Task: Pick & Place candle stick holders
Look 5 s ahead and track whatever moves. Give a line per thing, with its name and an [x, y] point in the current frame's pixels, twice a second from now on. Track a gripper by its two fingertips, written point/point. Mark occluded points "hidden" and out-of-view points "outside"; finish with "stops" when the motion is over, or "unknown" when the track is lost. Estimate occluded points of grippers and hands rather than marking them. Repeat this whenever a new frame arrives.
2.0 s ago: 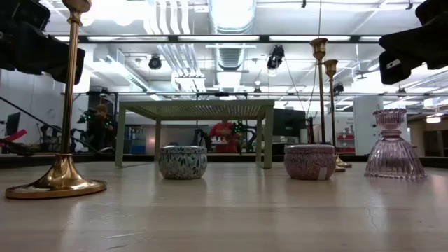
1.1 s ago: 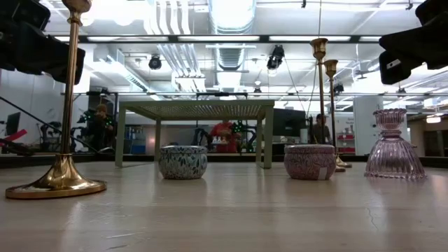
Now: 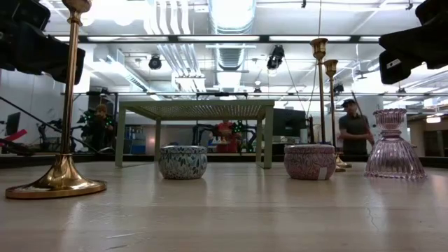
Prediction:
tall brass candlestick holder: [322, 105] [322, 105] [322, 105] [322, 105] [322, 105] [322, 105] [322, 105] [321, 103] [305, 59] [285, 20] [255, 33]
robot's right gripper: [380, 39]/[380, 40] [372, 1]/[372, 1] [339, 40]/[338, 47] [324, 59]/[327, 63] [323, 78]/[328, 81] [319, 77]/[324, 78] [315, 72]/[319, 74] [315, 71]/[316, 72] [300, 23]/[300, 23] outside [253, 3]/[253, 3]

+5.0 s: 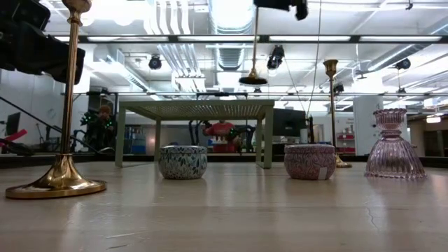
tall brass candlestick holder: [255, 33] [252, 47] [248, 61] [246, 67] stops
robot's right gripper: [253, 3]/[253, 3] [235, 31]/[235, 31] [244, 47]/[244, 48] [245, 49]/[245, 49] [243, 48]/[245, 50] [243, 48]/[247, 52] [262, 38]/[266, 43] [289, 19]/[291, 28] [323, 34]/[325, 44] [343, 79]/[347, 83] [337, 92]/[342, 93]

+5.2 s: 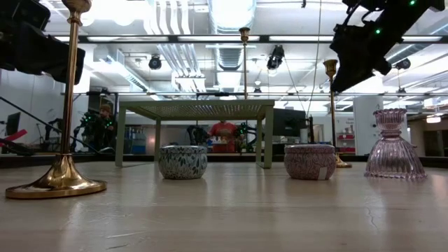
tall brass candlestick holder: [333, 113] [333, 113] [329, 109] [322, 98] [299, 60] [267, 43] [247, 49] [246, 53] [246, 57] stops
robot's right gripper: [331, 90]/[336, 91] [329, 87]/[333, 87] [328, 85]/[329, 85] [318, 65]/[319, 66] [294, 30]/[295, 30] [263, 15]/[264, 15] [247, 20]/[247, 21] [244, 34]/[245, 34] [243, 35]/[244, 35] [242, 36]/[243, 36] [243, 36]/[248, 38]

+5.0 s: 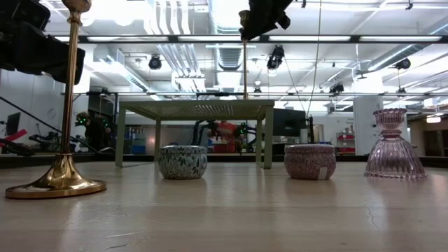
tall brass candlestick holder: [66, 94] [66, 94] [66, 94] [66, 94] [66, 94] [66, 94] [66, 94] [66, 94] [65, 94] [103, 40] [169, 0]
robot's right gripper: [243, 36]/[248, 38] [257, 31]/[262, 34] [267, 26]/[270, 30] [262, 4]/[261, 11] outside/[227, 11] [162, 40]/[164, 57] [85, 37]/[94, 53] [60, 7]/[71, 24] [67, 18]/[70, 23] outside/[83, 1] outside

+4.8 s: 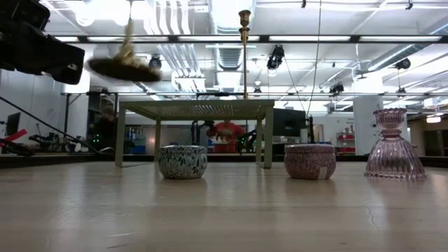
tall brass candlestick holder: [131, 0] [225, 0] [251, 48] [249, 52] [248, 55] [246, 59] stops
robot's left gripper: [82, 60]/[82, 59] [82, 60]/[82, 60] [82, 60]/[82, 60] [82, 60]/[82, 60] [82, 60]/[81, 60] [82, 60]/[81, 60] [82, 60]/[81, 60] [82, 60]/[81, 60] [82, 60]/[81, 60] [88, 51]/[88, 51] outside
robot's right gripper: outside outside [249, 27]/[249, 28] [240, 39]/[241, 40] [241, 41]/[242, 41] [242, 42]/[243, 43] [246, 47]/[250, 50] [252, 36]/[253, 41] outside [300, 47]/[300, 47] [304, 73]/[304, 73]

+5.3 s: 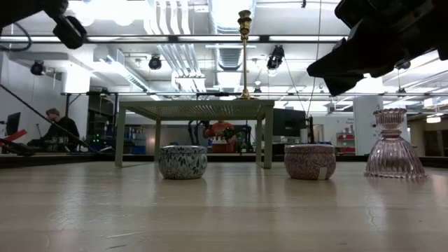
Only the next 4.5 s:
pink ribbed glass candle holder: hidden hidden hidden hidden hidden hidden hidden [0, 104] [10, 85] [22, 60]
robot's left gripper: outside [101, 13]/outside outside outside outside outside outside outside outside outside
robot's right gripper: [307, 73]/[307, 73] [307, 71]/[307, 71] [307, 73]/[307, 73] [308, 74]/[308, 74] [307, 74]/[307, 74] [307, 70]/[307, 70] [306, 15]/[306, 15] [311, 6]/[311, 6] [319, 15]/[319, 15] [326, 26]/[325, 26]

